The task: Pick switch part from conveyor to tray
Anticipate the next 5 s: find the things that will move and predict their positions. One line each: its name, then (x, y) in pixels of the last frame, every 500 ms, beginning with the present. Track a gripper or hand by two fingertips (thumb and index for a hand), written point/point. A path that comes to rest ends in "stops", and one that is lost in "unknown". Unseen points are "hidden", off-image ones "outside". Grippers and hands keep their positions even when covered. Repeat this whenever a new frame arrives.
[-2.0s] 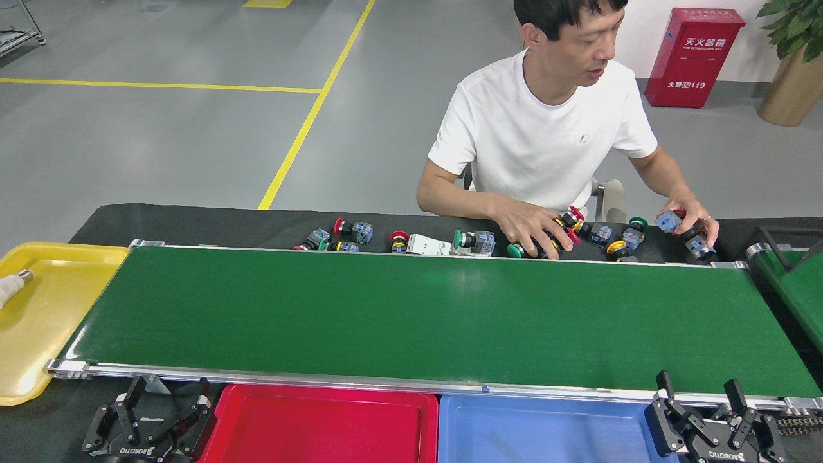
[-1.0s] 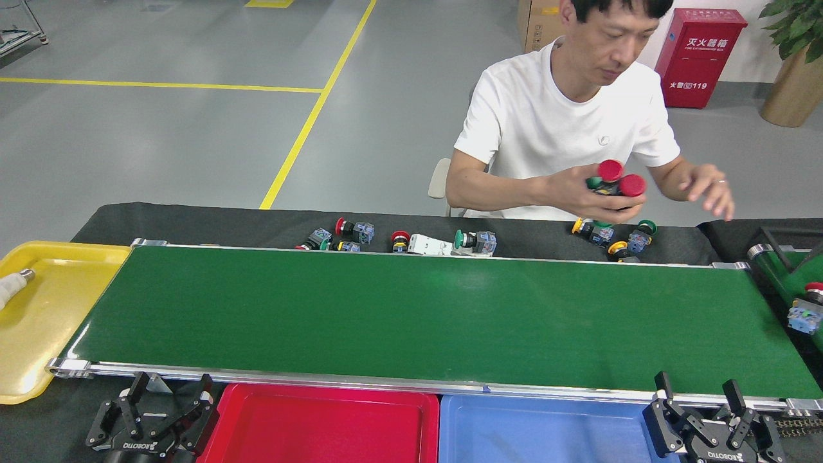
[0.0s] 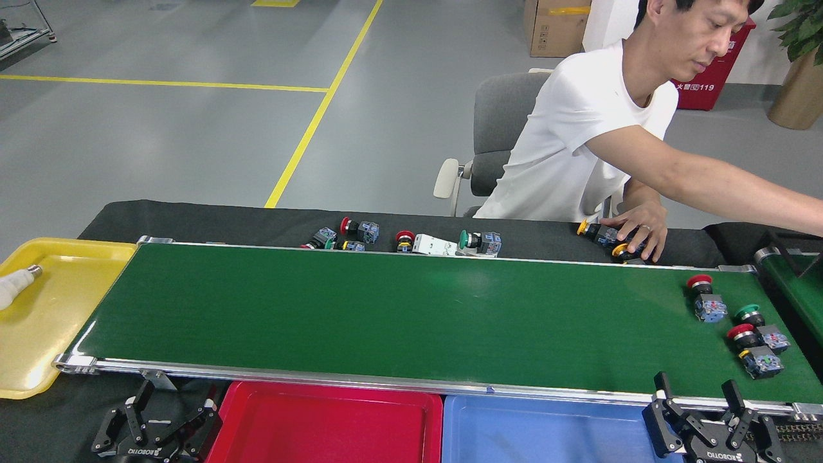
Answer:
red push-button switch: (706, 300) (680, 298) (659, 300) (638, 301) (614, 298) (595, 297) (593, 304) (568, 301) (521, 292) (458, 286) (427, 284)
red push-button switch: (755, 351) (725, 350) (698, 347) (677, 342) (643, 340) (578, 347) (482, 402) (418, 442) (401, 444) (378, 448) (373, 449)
green push-button switch: (764, 329) (734, 329) (713, 330) (692, 328) (650, 320) (573, 319) (467, 372) (381, 410) (353, 416) (327, 425) (321, 426)
green push-button switch: hidden hidden (781, 326) (753, 328) (727, 327) (708, 327) (707, 339) (678, 334) (628, 321) (561, 306) (529, 301)
green push-button switch: hidden hidden (783, 285) (748, 286) (725, 288) (708, 288) (710, 299) (683, 296) (632, 282) (563, 267) (531, 264)
red push-button switch: hidden hidden hidden (795, 300) (756, 299) (741, 301) (744, 312) (718, 309) (664, 294) (593, 277) (560, 273)
red push-button switch: hidden hidden hidden (798, 330) (771, 329) (752, 330) (752, 344) (722, 340) (668, 322) (598, 304) (564, 300)
yellow push-button switch: (628, 253) (627, 255) (626, 254) (629, 245) (690, 221) (804, 193) hidden (784, 325) (731, 308) (656, 286) (623, 280)
green push-button switch: hidden hidden hidden hidden hidden (800, 217) hidden hidden (800, 322) (722, 294) (688, 286)
yellow push-button switch: (598, 233) (597, 235) (613, 246) (644, 258) (649, 258) hidden hidden hidden (797, 376) (726, 347) (690, 339)
green push-button switch: (481, 242) (481, 242) (486, 243) (503, 244) (521, 240) (530, 239) (569, 246) (605, 251) (634, 234) (568, 235) (590, 216)
white circuit breaker: (477, 252) (478, 252) (483, 253) (500, 253) (518, 253) (525, 254) (565, 259) (594, 259) (617, 238) (583, 228) (606, 213)
white circuit breaker: (435, 246) (436, 246) (441, 246) (456, 245) (470, 245) (475, 246) (499, 249) (500, 250) (482, 245) (445, 242) (436, 242)
red push-button switch: (405, 242) (406, 242) (412, 242) (419, 242) (421, 243) (426, 242) (449, 243) (450, 243) (431, 242) (392, 243) (382, 243)
red push-button switch: (360, 230) (361, 230) (367, 230) (374, 229) (377, 229) (381, 228) (406, 228) (408, 228) (387, 228) (347, 232) (337, 233)
red push-button switch: (320, 240) (321, 240) (327, 239) (335, 238) (337, 238) (342, 238) (366, 234) (368, 234) (347, 237) (307, 243) (297, 244)
green push-button switch: (346, 246) (347, 246) (352, 245) (360, 243) (363, 243) (367, 243) (391, 241) (392, 240) (371, 242) (333, 248) (323, 250)
hand on the left: outside (683, 234)/(717, 229) (529, 228)/(543, 234) (502, 239)/(519, 248) (511, 236)/(526, 239) (518, 237)/(534, 240) (556, 240)/(575, 247) (510, 222)/(514, 230) (481, 226)/(473, 235) (466, 210)/(456, 216) (554, 206)/(554, 218)
hand on the right: (603, 223)/(619, 238) (589, 223)/(606, 246) (599, 234)/(613, 260) (618, 236)/(629, 255) (679, 217)/(687, 234) (790, 202)/(805, 218) (787, 240)/(815, 259) (612, 237)/(616, 261) (634, 221)/(632, 248) (568, 219)/(583, 241) (589, 202)/(605, 221)
robot's left gripper: (153, 383)/(210, 385) (153, 382)/(210, 384) (166, 379)/(222, 382) (184, 361)/(239, 366) (188, 360)/(243, 366) (171, 352)/(226, 360) (187, 316)/(243, 326) (202, 316)/(256, 328) (219, 319)/(272, 333) (285, 310)/(334, 326) (358, 290)/(406, 307)
robot's right gripper: (724, 382)/(661, 375) (737, 378)/(673, 368) (717, 363)/(659, 352) (721, 348)/(669, 334) (669, 332)/(653, 330) (558, 343)/(547, 354) (485, 377)/(456, 417) (501, 359)/(468, 394) (681, 314)/(628, 314) (714, 349)/(655, 345) (710, 366)/(651, 364)

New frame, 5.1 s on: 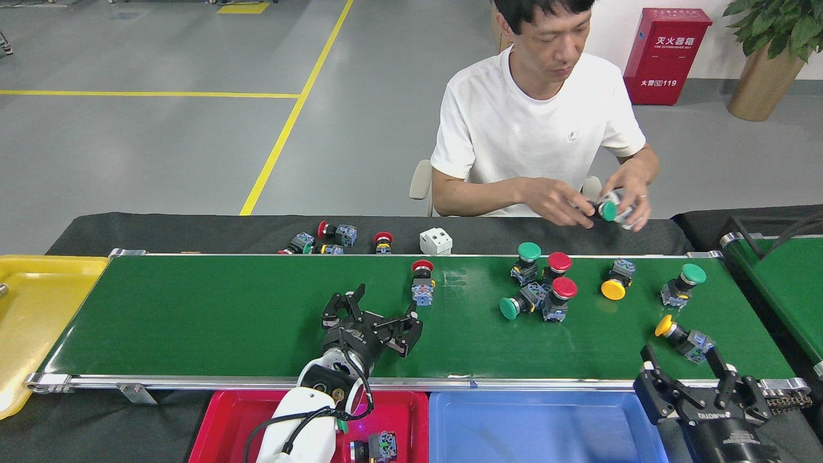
red push-button switch: (422, 284) (406, 283) (404, 272) (400, 279) (360, 362) (328, 435) (327, 460) (327, 461) (327, 462) hidden hidden
red push-button switch: (373, 449) (378, 445) (391, 441) (404, 439) (404, 441) (402, 442) (403, 442) (398, 446) (384, 454) (360, 458) (354, 459)
green push-button switch: (321, 426) (328, 422) (341, 416) (356, 411) (356, 414) (353, 414) (353, 413) (350, 414) (338, 419) (308, 430) (299, 433)
green push-button switch: (523, 301) (505, 301) (496, 301) (490, 303) (474, 308) (444, 306) (422, 304) (394, 301) (351, 302) (287, 311) (255, 317)
green push-button switch: (526, 264) (509, 264) (502, 266) (498, 267) (475, 264) (446, 262) (424, 260) (397, 258) (355, 258) (289, 266) (251, 270)
red push-button switch: (554, 273) (538, 273) (531, 276) (523, 278) (493, 279) (462, 275) (439, 272) (411, 271) (369, 271) (306, 276) (268, 281)
red push-button switch: (558, 300) (539, 297) (528, 296) (526, 297) (523, 304) (488, 336) (432, 365) (416, 388) (401, 423) (373, 428) (364, 430)
yellow push-button switch: (617, 280) (601, 282) (595, 286) (592, 290) (571, 287) (540, 286) (518, 284) (489, 282) (447, 279) (384, 279) (347, 281)
green push-button switch: (683, 286) (663, 289) (658, 296) (653, 303) (630, 303) (599, 299) (575, 297) (544, 293) (500, 287) (435, 284) (397, 285)
yellow push-button switch: (684, 338) (665, 341) (656, 349) (645, 355) (611, 352) (587, 352) (563, 351) (530, 347) (486, 342) (423, 338) (385, 339)
green push-button switch: (604, 208) (704, 272) (733, 319) (732, 338) (709, 338) (675, 333) (650, 331) (618, 326) (572, 316) (508, 307) (470, 306)
white circuit breaker: (619, 208) (728, 261) (751, 298) (753, 312) (733, 313) (699, 308) (675, 306) (642, 302) (596, 293) (527, 281) (489, 280)
white circuit breaker: (436, 242) (444, 242) (463, 243) (482, 244) (483, 244) (493, 245) (574, 235) (658, 229) (713, 242) (678, 285) (669, 304)
red push-button switch: (382, 243) (391, 243) (409, 242) (429, 240) (435, 240) (449, 242) (523, 247) (621, 252) (676, 269) (603, 304) (566, 307)
red push-button switch: (337, 233) (346, 232) (365, 230) (386, 228) (401, 231) (452, 235) (563, 237) (652, 238) (712, 262) (645, 308) (604, 304)
red push-button switch: (297, 244) (307, 244) (327, 240) (349, 237) (372, 239) (438, 244) (554, 241) (644, 239) (693, 246) (610, 265) (572, 264)
green push-button switch: (323, 250) (332, 248) (351, 245) (372, 242) (390, 242) (455, 246) (575, 251) (663, 255) (710, 269) (633, 283) (593, 279)
hand on the left: (589, 206)/(593, 221) (691, 243)/(685, 270) (611, 233)/(601, 254) (463, 200)/(447, 211) (413, 224)/(389, 245) (462, 226)/(452, 248) (554, 230)/(544, 246) (649, 226)/(639, 246) (695, 232)/(699, 258) (611, 226)/(627, 243) (518, 202)/(528, 210)
hand on the right: (603, 195)/(619, 215) (711, 238)/(750, 274) (661, 248)/(689, 275) (549, 231)/(555, 241) (462, 235)/(464, 242) (464, 231)/(460, 243) (556, 220)/(556, 245) (644, 212)/(657, 244) (692, 222)/(719, 248) (658, 265)/(686, 292) (553, 230)/(559, 245)
robot's left gripper: (367, 287)/(414, 303) (376, 282)/(421, 297) (389, 280)/(394, 281) (414, 270)/(419, 272) (351, 368)/(357, 373) (298, 397)/(339, 436) (213, 384)/(267, 401) (197, 361)/(251, 377) (232, 332)/(275, 358) (245, 318)/(286, 335) (256, 313)/(259, 314)
robot's right gripper: (705, 348)/(646, 347) (604, 296)/(552, 299) (546, 282)/(500, 287) (532, 279)/(531, 279) (511, 276)/(510, 276) (463, 311)/(439, 337) (434, 319)/(400, 353) (420, 309)/(386, 348) (551, 253)/(504, 265) (631, 303)/(578, 307) (636, 334)/(582, 338)

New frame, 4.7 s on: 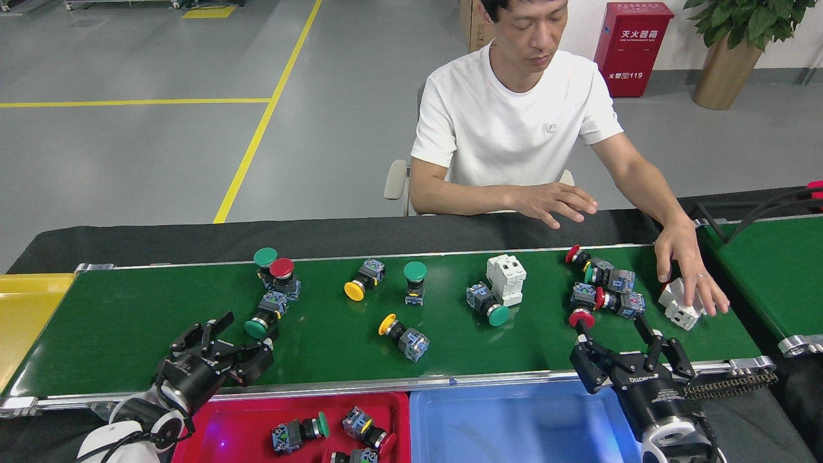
red push-button switch: (354, 459) (354, 459) (371, 457) (387, 455) (387, 454) (371, 456) stops
green push-button switch: (300, 433) (299, 433) (321, 426) (340, 419) (341, 418) (324, 424) stops
green push-button switch: (266, 315) (249, 321) (257, 403) (266, 461) (268, 461) hidden hidden hidden hidden hidden hidden
green push-button switch: (267, 269) (241, 271) (245, 261) (248, 251) (227, 250) (177, 259) (145, 262) (124, 261) (109, 258) (64, 279) (23, 295)
red push-button switch: (285, 279) (257, 281) (260, 272) (262, 264) (240, 262) (190, 271) (159, 274) (137, 273) (121, 270) (92, 270) (63, 294)
red push-button switch: (365, 430) (365, 429) (385, 427) (402, 423) (402, 422) (387, 425) (382, 426) (377, 424) stops
yellow push-button switch: (364, 280) (337, 281) (339, 276) (340, 271) (318, 270) (271, 275) (240, 277) (217, 277) (200, 275) (174, 275) (142, 277)
green push-button switch: (414, 284) (387, 285) (386, 283) (384, 280) (361, 279) (313, 282) (283, 283) (258, 283) (239, 281) (212, 281) (179, 283)
yellow push-button switch: (404, 337) (374, 339) (370, 336) (364, 332) (338, 330) (290, 334) (261, 333) (256, 326) (273, 404) (289, 456) (292, 461)
green push-button switch: (487, 305) (459, 306) (458, 308) (455, 309) (429, 307) (382, 307) (351, 307) (326, 307) (306, 307) (279, 307) (245, 309)
white circuit breaker: (505, 279) (478, 281) (478, 283) (477, 286) (452, 285) (405, 284) (374, 284) (349, 284) (330, 283) (304, 284) (271, 285)
white circuit breaker: (683, 304) (661, 304) (666, 319) (669, 331) (642, 330) (592, 320) (559, 317) (533, 317) (513, 318) (486, 318) (454, 319)
red push-button switch: (583, 306) (555, 308) (555, 314) (552, 318) (528, 311) (452, 306) (358, 418) (357, 434) stops
red push-button switch: (621, 304) (593, 304) (594, 311) (594, 315) (564, 308) (479, 289) (381, 385) (379, 384) (386, 379) (393, 373) (395, 400)
red push-button switch: (588, 264) (562, 265) (567, 272) (572, 275) (553, 270) (506, 264) (475, 262) (452, 262) (435, 262) (411, 262) (381, 263)
green push-button switch: (611, 278) (583, 279) (587, 287) (593, 291) (572, 290) (520, 288) (487, 287) (462, 287) (443, 287) (417, 287) (385, 287)
hand on the left: (581, 199)/(595, 211) (480, 203)/(486, 210) outside outside outside outside outside outside outside (525, 165)/(529, 170) (447, 271)/(456, 304)
hand on the right: (664, 279)/(688, 305) (485, 199)/(480, 208) outside outside outside outside outside outside outside outside outside
robot's left gripper: (233, 313)/(275, 327) (255, 312)/(256, 312) (254, 395)/(295, 432) (172, 382)/(226, 397) (189, 368)/(241, 384) (248, 341)/(299, 352) (252, 334)/(302, 342) (258, 316)/(259, 316) (236, 405)/(285, 430) (169, 396)/(224, 407) (160, 354)/(215, 360)
robot's right gripper: (637, 321)/(583, 325) (628, 334)/(575, 338) (590, 326)/(538, 328) (570, 312)/(522, 311) (523, 309)/(523, 309) (452, 288)/(450, 288) (372, 404)/(340, 459) (369, 387)/(335, 442) (373, 397)/(341, 448) (388, 377)/(356, 425) (385, 383)/(355, 436)

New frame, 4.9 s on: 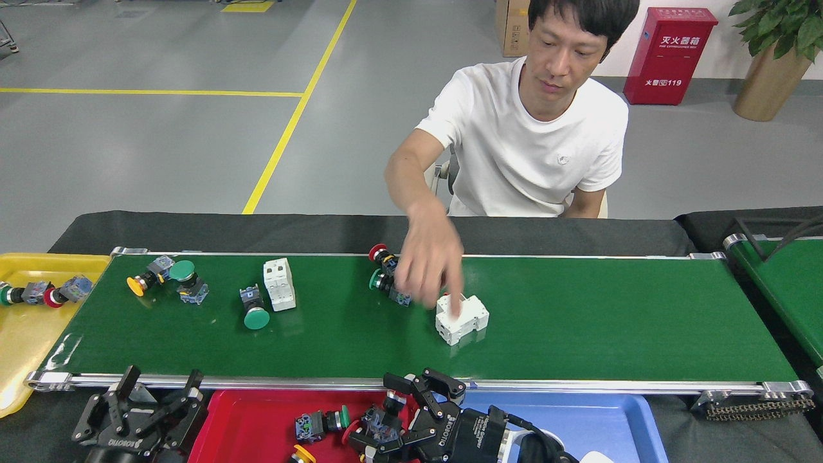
red push-button switch: (368, 457) (360, 457) (353, 458) (349, 459) (354, 458) (358, 457) (362, 457) stops
green push-button switch: (321, 424) (311, 429) (300, 433) (294, 436) (302, 431) (309, 423) (312, 421) stops
green push-button switch: (23, 295) hidden hidden hidden hidden hidden (3, 309) stops
red push-button switch: (68, 292) (44, 301) (20, 311) (5, 320) (12, 311) (25, 305) (38, 299) (45, 296) (39, 298) (28, 302) (28, 302)
red push-button switch: (377, 424) (369, 429) (361, 433) (354, 434) (362, 432) (364, 432) (369, 432) stops
yellow push-button switch: (150, 275) (105, 284) (58, 296) (20, 317) (30, 318) (35, 311) (30, 323) (36, 319) stops
green push-button switch: (188, 282) (144, 291) (100, 301) (61, 310) (46, 307) (16, 329) (2, 361) stops
green push-button switch: (253, 307) (211, 314) (168, 320) (133, 321) (168, 341) (252, 457) stops
white circuit breaker: (279, 284) (237, 290) (196, 291) (164, 273) (152, 262) (130, 261) (115, 260) (102, 258) (73, 268) (39, 287) (40, 287)
white circuit breaker: (462, 319) (421, 318) (380, 318) (345, 322) (329, 322) (304, 324) (283, 324) (260, 322) (237, 321) (225, 306) (323, 320)
red push-button switch: (361, 433) (352, 434) (343, 435) (336, 437) (344, 435) (346, 435) (351, 434) stops
red push-button switch: (396, 397) (388, 410) (380, 421) (373, 425) (381, 424) (385, 426) (389, 425) stops
red push-button switch: (388, 262) (349, 265) (310, 268) (275, 272) (262, 270) (241, 271) (223, 270) (204, 269) (180, 269) (156, 270) (133, 270)
green push-button switch: (392, 287) (354, 290) (315, 293) (279, 297) (263, 295) (240, 296) (221, 294) (200, 293) (176, 294) (150, 295) (127, 295)
hand on the left: (445, 280)/(455, 316) (455, 233)/(461, 255) (464, 194)/(465, 203) outside (394, 208)/(395, 214) (157, 195)/(136, 208) (135, 205)/(108, 223) (146, 203)/(119, 225) (150, 203)/(123, 225) (146, 202)/(120, 224) (100, 219)/(73, 231)
robot's left gripper: (141, 366)/(199, 370) (180, 324)/(229, 327) (151, 323)/(200, 319) (137, 314)/(138, 314) (188, 361)/(194, 363) (201, 424)/(246, 454) (78, 421)/(143, 421) (165, 347)/(212, 362) (195, 324)/(239, 336) (225, 313)/(227, 314) (299, 305)/(303, 307)
robot's right gripper: (385, 384)/(354, 437) (425, 319)/(387, 359) (586, 308)/(536, 321) (690, 348)/(635, 350) (686, 356)/(630, 356) (690, 355)/(634, 354) (696, 358)/(639, 356) (697, 358)/(640, 356) (696, 358)/(639, 357) (694, 359)/(637, 358) (694, 365)/(637, 364)

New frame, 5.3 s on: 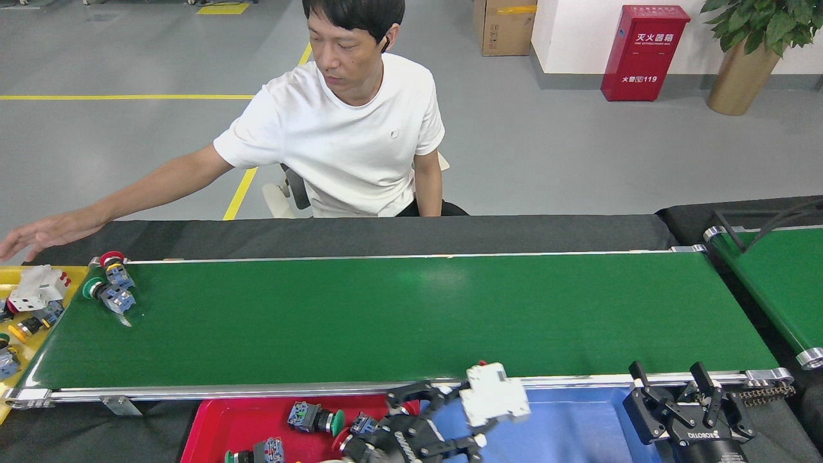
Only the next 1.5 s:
red push-button switch: (28, 302) (33, 300) (49, 290) (51, 289)
yellow push-button switch: (36, 320) (40, 318) (56, 308) (59, 307)
green push-button switch: (4, 358) (7, 355) (21, 343) (23, 342)
white circuit breaker: (39, 287) (42, 286) (61, 276) (63, 275)
white circuit breaker: (494, 395) (512, 450) (524, 451) (525, 451)
red push-button switch: (116, 270) (122, 263) (271, 238) (449, 239)
green push-button switch: (109, 295) (118, 284) (282, 247) (467, 246)
hand on the left: (28, 257)/(0, 253) (155, 252)/(96, 270) (273, 237)/(246, 245) (361, 221)/(350, 234)
robot's left gripper: (488, 400)/(504, 423) (365, 350)/(413, 387) (132, 425)/(197, 432) (140, 399)/(203, 410)

